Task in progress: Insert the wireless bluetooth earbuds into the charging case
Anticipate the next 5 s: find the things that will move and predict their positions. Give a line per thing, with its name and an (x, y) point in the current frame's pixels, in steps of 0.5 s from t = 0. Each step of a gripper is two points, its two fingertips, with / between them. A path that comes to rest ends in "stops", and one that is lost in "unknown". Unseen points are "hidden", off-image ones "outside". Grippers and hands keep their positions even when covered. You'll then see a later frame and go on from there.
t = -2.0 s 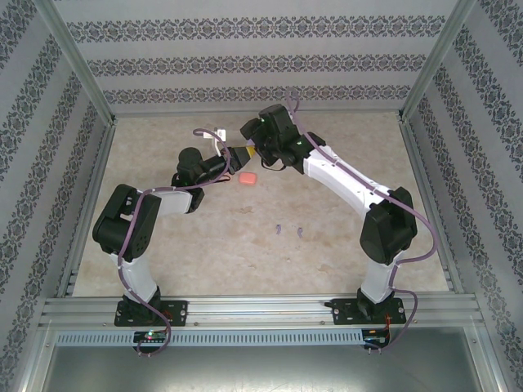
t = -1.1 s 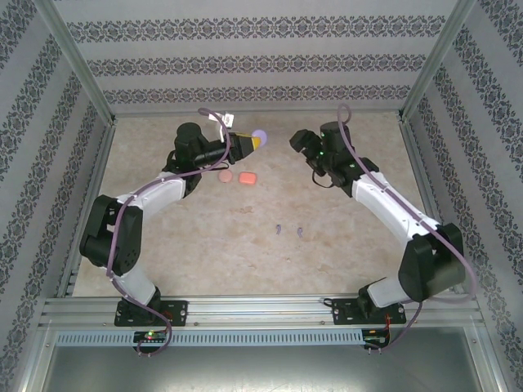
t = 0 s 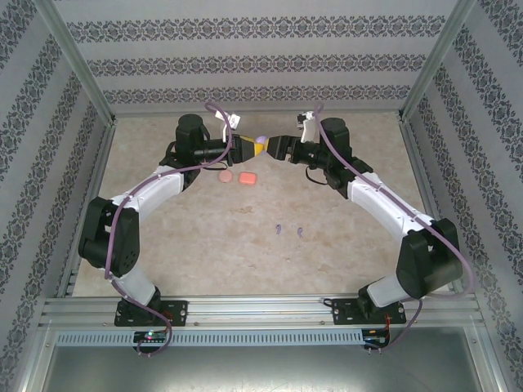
robot's right gripper: (266, 143)/(279, 144) (279, 145)/(291, 148) (280, 138)/(288, 143) (276, 135)/(279, 139) (271, 138)/(274, 142) (270, 137)/(273, 140) (270, 134)/(272, 137) (269, 137)/(272, 140) (269, 137)/(271, 140) (269, 138)/(269, 138) (273, 138)/(273, 138)

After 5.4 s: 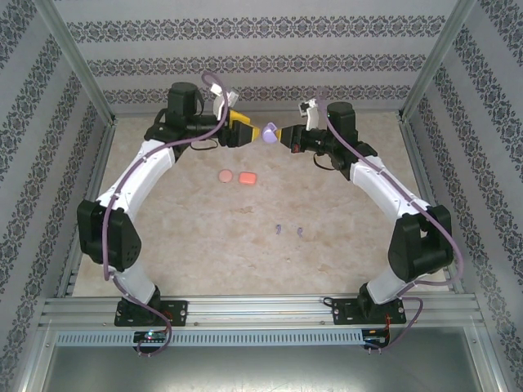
purple charging case: (270, 133) (269, 144) (265, 151) (261, 151) (260, 151) (260, 151) (260, 151) (256, 147) (244, 136) (233, 125) (228, 124)
robot's left gripper: (250, 122)/(258, 132) (253, 141)/(260, 149) (255, 149)/(260, 155) (258, 153)/(261, 158) (259, 156)/(261, 158) (260, 156)/(261, 159) (260, 158)/(261, 159) (260, 160)/(261, 161) (253, 147)/(255, 149) (235, 128)/(238, 131) (229, 128)/(232, 131)
robot's right gripper: (277, 134)/(278, 134) (278, 149)/(278, 148) (273, 151)/(273, 151) (267, 150)/(267, 150) (266, 150)/(266, 150) (266, 151)/(266, 150) (266, 151)/(267, 151) (272, 154)/(283, 149) (286, 179)/(302, 178) (272, 211)/(289, 213) (275, 226)/(289, 228)

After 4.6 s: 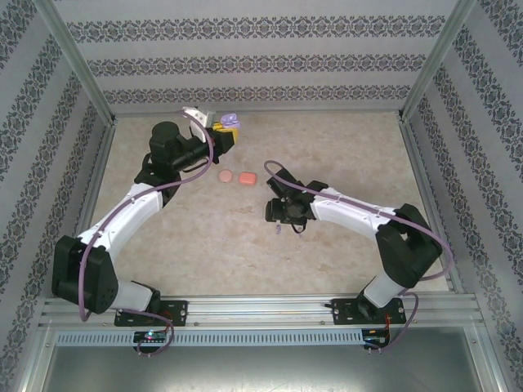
purple charging case: (230, 122) (228, 124) (227, 125) (227, 126) (228, 126) (228, 126) (234, 127) (245, 131) (256, 134) stops
robot's left gripper: (233, 127)/(237, 130) (228, 128)/(232, 131) (229, 130)/(233, 133) (230, 131)/(234, 134) (230, 131)/(234, 133) (231, 131)/(234, 134) (231, 132)/(235, 135) (243, 138)/(247, 143) (257, 138)/(261, 143) stops
robot's right gripper: (273, 215)/(290, 217) (274, 225)/(287, 228) (275, 224)/(284, 227) (276, 225)/(284, 227) (277, 226)/(283, 228) (279, 226)/(281, 226) (279, 209)/(282, 210) (287, 144)/(290, 145) (280, 112)/(283, 112) (265, 121)/(267, 120) (261, 126)/(264, 125)

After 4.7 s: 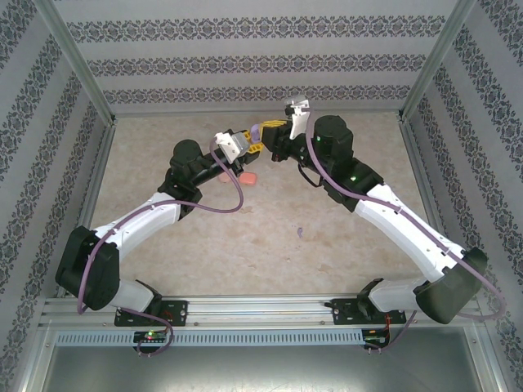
purple charging case: (257, 133) (257, 132) (258, 133) (259, 133) (260, 134) (260, 135) (261, 135) (261, 132) (253, 122) (242, 117) (231, 114)
purple earbud: hidden hidden hidden hidden hidden hidden hidden (272, 177) (265, 147) (264, 141) (264, 141)
robot's left gripper: (260, 136)/(263, 142) (261, 136)/(264, 142) (262, 137)/(265, 142) (263, 138)/(266, 143) (263, 138)/(266, 143) (263, 140)/(266, 146) (263, 139)/(267, 144) (263, 137)/(267, 142) (254, 125)/(258, 129) (242, 121)/(247, 124) (231, 119)/(236, 121)
robot's right gripper: (261, 127)/(264, 126) (261, 125)/(264, 124) (261, 128)/(263, 127) (264, 130)/(265, 129) (260, 133)/(262, 132) (262, 135)/(263, 135) (260, 139)/(268, 136) (253, 136)/(269, 131) (286, 138)/(303, 138) (279, 134)/(294, 139) (262, 134)/(276, 137)

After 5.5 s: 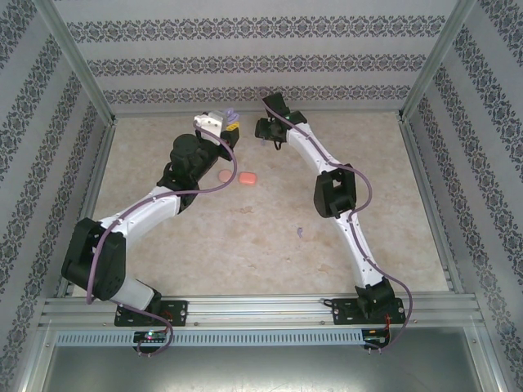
purple charging case: (230, 117) (231, 118) (236, 114) (236, 113) (238, 112) (239, 112) (241, 111) (242, 108) (245, 108) stops
robot's left gripper: (231, 121)/(236, 123) (232, 123)/(237, 125) (237, 118)/(241, 120) (237, 117)/(242, 119) (239, 114)/(244, 116) (240, 115)/(245, 117) (242, 117)/(246, 118) (244, 113)/(248, 114) (247, 115)/(251, 116) stops
robot's right gripper: (262, 132)/(275, 134) (264, 136)/(274, 138) (265, 138)/(274, 140) (267, 146)/(276, 147) (261, 140)/(281, 141) (255, 132)/(278, 123) (263, 132)/(285, 122) (262, 141)/(281, 125) (271, 138)/(290, 123) (267, 137)/(288, 127) (274, 129)/(293, 124)

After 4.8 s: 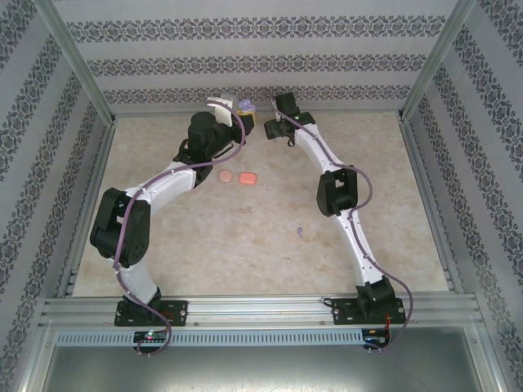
robot's right gripper: (272, 130)/(292, 125) (273, 132)/(292, 127) (275, 136)/(294, 130) (277, 142)/(295, 135) (278, 150)/(295, 144) (271, 143)/(287, 144) (265, 129)/(277, 138) (264, 124)/(274, 133) (265, 124)/(274, 133) (262, 127)/(272, 135) (252, 139)/(263, 145)

